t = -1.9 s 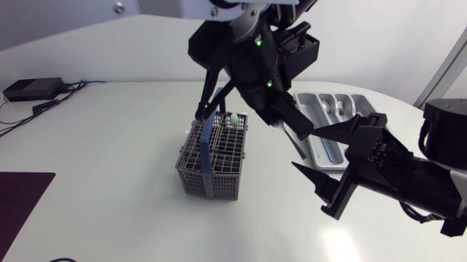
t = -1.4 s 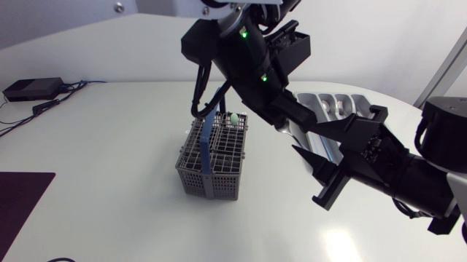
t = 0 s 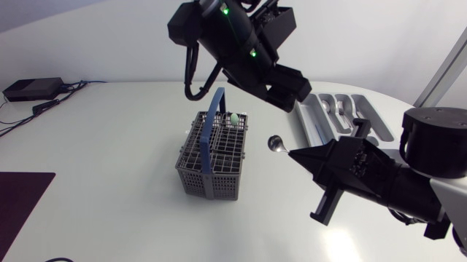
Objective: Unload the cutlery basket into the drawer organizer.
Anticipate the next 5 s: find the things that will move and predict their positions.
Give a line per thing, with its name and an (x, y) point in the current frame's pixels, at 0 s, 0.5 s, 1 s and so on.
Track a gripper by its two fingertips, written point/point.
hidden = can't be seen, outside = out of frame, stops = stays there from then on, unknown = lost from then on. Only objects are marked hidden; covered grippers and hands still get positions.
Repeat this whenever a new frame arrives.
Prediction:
metal teaspoon: (293, 153) (331, 150) (365, 148) (376, 153) (367, 160) stops
light green plastic spoon: (234, 130) (234, 130) (234, 130) (234, 130) (234, 130) (234, 130) (234, 130) (235, 130) (238, 133) (247, 150) (254, 156)
grey cutlery basket with blue handle: (213, 151) (213, 151) (213, 151) (213, 151) (213, 151) (213, 151) (213, 151) (214, 151) (215, 152) (218, 160) (227, 154)
robot's left gripper: (266, 104)/(292, 118) (232, 79)/(266, 95) (213, 82)/(245, 98) (196, 89)/(228, 106) (168, 96)/(200, 113) (144, 130)/(172, 156) (151, 163)/(171, 193) (169, 174)/(178, 189) (171, 170)/(174, 175) (165, 159)/(168, 162) (170, 138)/(173, 141)
robot's right gripper: (289, 155)/(289, 154) (329, 162)/(329, 161) (362, 147)/(362, 147) (372, 153)/(372, 153) (364, 164)/(364, 153) (336, 142)/(338, 121) (272, 132)/(279, 116) (250, 112)/(254, 109) (242, 122)/(242, 122) (257, 148)/(257, 148) (267, 153)/(267, 153)

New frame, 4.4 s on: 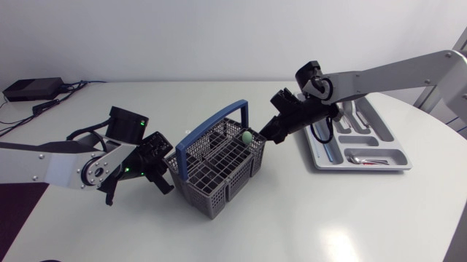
light green plastic spoon: (246, 148) (253, 155) (253, 155) (252, 154) (252, 154) (252, 154) (255, 146) (259, 133) (296, 124) (358, 139) (365, 148)
grey cutlery basket with blue handle: (217, 161) (225, 155) (226, 151) stops
robot's left gripper: (164, 164)/(167, 167) (168, 141)/(171, 144) (166, 129)/(169, 132) (145, 118)/(150, 122) (167, 134)/(171, 139) (169, 137)/(173, 142) (168, 137)/(172, 142) (170, 137)/(173, 142) stops
robot's right gripper: (253, 141)/(253, 141) (266, 155)/(266, 155) (271, 150)/(271, 150) (277, 141)/(284, 132) (251, 147)/(260, 139) (251, 145)/(255, 141) (253, 143)/(253, 143) (253, 122)/(253, 122) (291, 99)/(291, 99) (364, 134)/(364, 134) (378, 140)/(378, 140)

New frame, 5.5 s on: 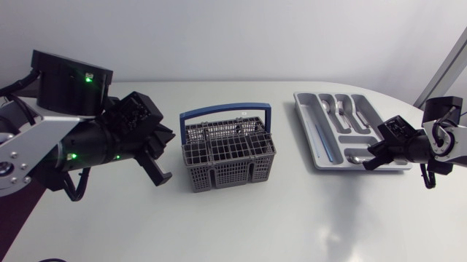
robot's left gripper: (172, 138)/(176, 144) (171, 137)/(175, 143) (167, 142)/(171, 147) (164, 145)/(167, 151) (156, 140)/(160, 144) (157, 148)/(160, 151) (177, 142)/(179, 145) (187, 136)/(189, 139) (178, 127)/(186, 136) (170, 125)/(183, 139) (166, 134)/(184, 155)
robot's right gripper: (367, 152)/(368, 151) (359, 148)/(373, 139) (279, 143)/(292, 130) (259, 146)/(272, 136) (274, 124)/(289, 114) (284, 140)/(298, 133) (273, 143)/(287, 136) (269, 148)/(282, 140) (274, 145)/(289, 137) (291, 140)/(306, 133) (288, 152)/(301, 146)

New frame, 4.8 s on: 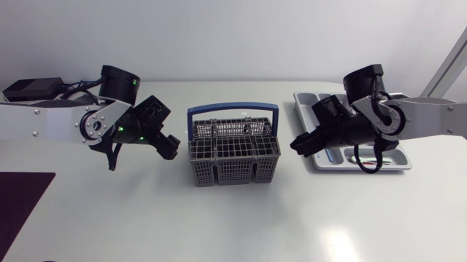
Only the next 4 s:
robot's left gripper: (163, 130)/(181, 149) (173, 138)/(191, 159) (174, 135)/(192, 156) (154, 121)/(175, 140) (113, 111)/(141, 130) (79, 109)/(116, 130) (30, 117)/(81, 131) (26, 132)/(76, 141) (49, 151)/(93, 156)
robot's right gripper: (290, 147)/(304, 141) (277, 155)/(291, 148) (278, 155)/(292, 147) (291, 140)/(314, 129) (337, 131)/(366, 121) (362, 132)/(394, 122) (380, 138)/(421, 129) (386, 143)/(433, 136) (377, 152)/(422, 149)

